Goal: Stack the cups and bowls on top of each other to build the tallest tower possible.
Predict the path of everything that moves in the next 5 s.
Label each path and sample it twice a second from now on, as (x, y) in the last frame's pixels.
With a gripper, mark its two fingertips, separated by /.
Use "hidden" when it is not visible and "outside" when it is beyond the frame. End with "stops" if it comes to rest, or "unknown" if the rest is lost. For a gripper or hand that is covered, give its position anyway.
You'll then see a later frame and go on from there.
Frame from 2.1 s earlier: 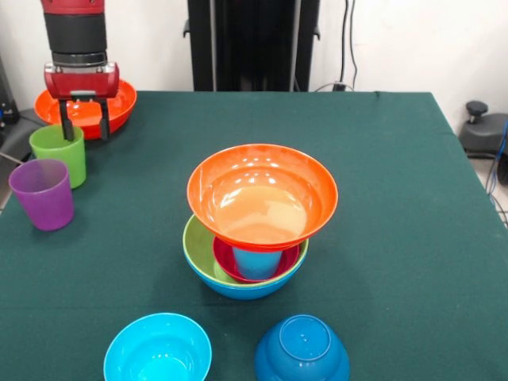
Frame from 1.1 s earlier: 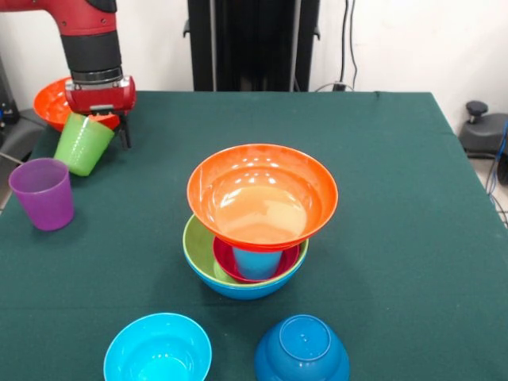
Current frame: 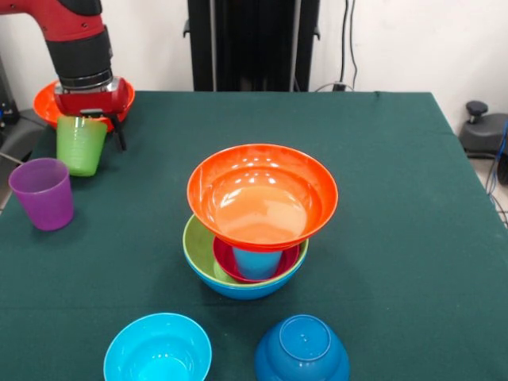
green cup: (81, 145) (80, 152) (81, 163) (84, 165) (94, 161) (118, 134) (158, 90) (201, 67) (226, 74) (253, 90) (263, 104)
gripper: (123, 150)/(99, 151) (125, 161)/(101, 162) (111, 167)/(111, 167) (113, 166)/(113, 166) (122, 163)/(122, 163) (149, 140)/(149, 140) (199, 88)/(199, 88) (236, 73)/(236, 73) (259, 82)/(259, 82) (290, 99)/(290, 99) (298, 116)/(298, 116)

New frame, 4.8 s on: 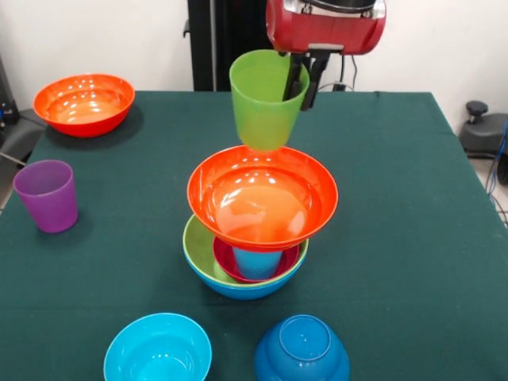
green cup: (268, 98) (254, 111) (235, 121) (221, 126) (228, 124) (248, 133) (252, 149) (241, 152) (247, 148) (273, 144) (280, 141)
gripper: (301, 109)/(301, 109) (284, 122)/(284, 122) (266, 132)/(266, 132) (253, 138)/(253, 138) (259, 136)/(259, 136) (280, 137)/(280, 137) (282, 160)/(282, 160) (267, 163)/(267, 163) (278, 158)/(278, 158) (309, 153)/(309, 153) (310, 151)/(310, 151)

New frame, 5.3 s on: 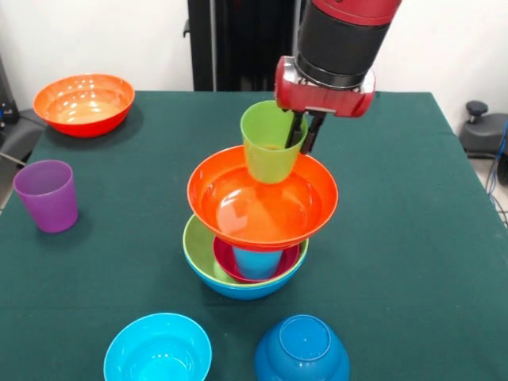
green cup: (273, 141) (257, 143) (257, 153) (265, 179) (268, 190) (268, 191) (268, 186) (268, 171) (267, 161) stops
gripper: (299, 151)/(299, 151) (285, 153)/(285, 153) (286, 165)/(286, 165) (298, 197)/(298, 197) (299, 204)/(299, 204) (299, 204)/(299, 204) (299, 201)/(299, 201) (300, 183)/(300, 183) (300, 174)/(300, 174) stops

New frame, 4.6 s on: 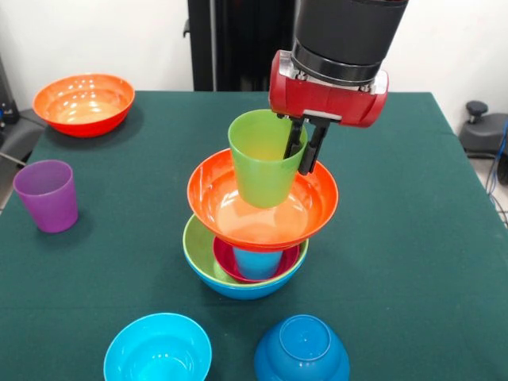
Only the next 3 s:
green cup: (267, 157) (267, 157) (268, 163) (269, 168) (268, 171) (272, 190) (276, 204)
gripper: (300, 171)/(300, 171) (300, 171)/(300, 171) (300, 174)/(300, 174) (302, 182)/(302, 182) (301, 183)/(301, 183) (305, 184)/(295, 183) (318, 187)/(282, 181)

